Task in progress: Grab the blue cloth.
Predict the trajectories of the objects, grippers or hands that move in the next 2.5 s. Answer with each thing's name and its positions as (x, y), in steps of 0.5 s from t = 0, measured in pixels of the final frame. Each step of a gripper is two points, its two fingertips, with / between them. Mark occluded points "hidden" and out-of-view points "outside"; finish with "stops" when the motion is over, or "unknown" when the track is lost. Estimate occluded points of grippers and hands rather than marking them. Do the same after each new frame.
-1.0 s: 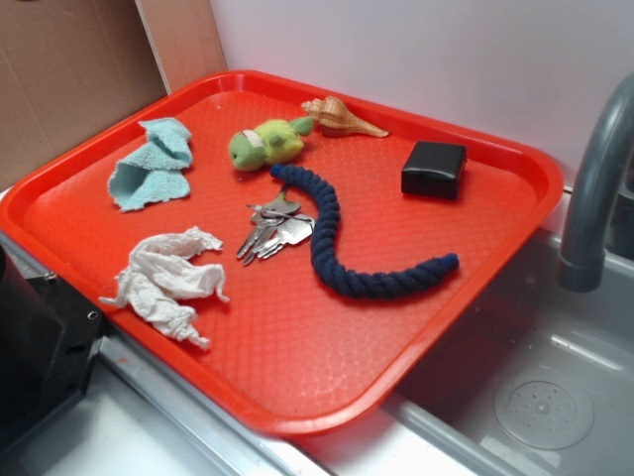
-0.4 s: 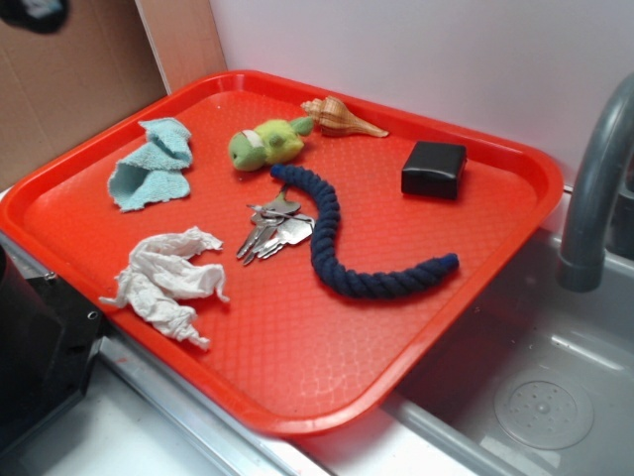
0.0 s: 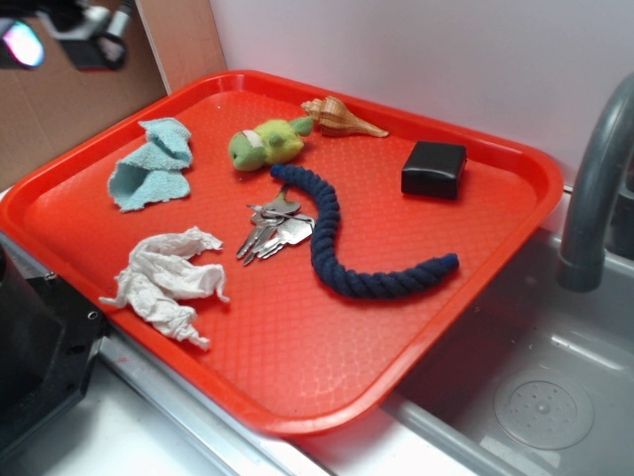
light blue cloth: (153, 167) (153, 167) (153, 167) (149, 164) (127, 139) (109, 119)
robot's right gripper: (30, 68)/(99, 70) (54, 71)/(122, 74) (90, 126)/(156, 125) (149, 160)/(204, 163) (185, 157)/(213, 163) (134, 105)/(152, 109)

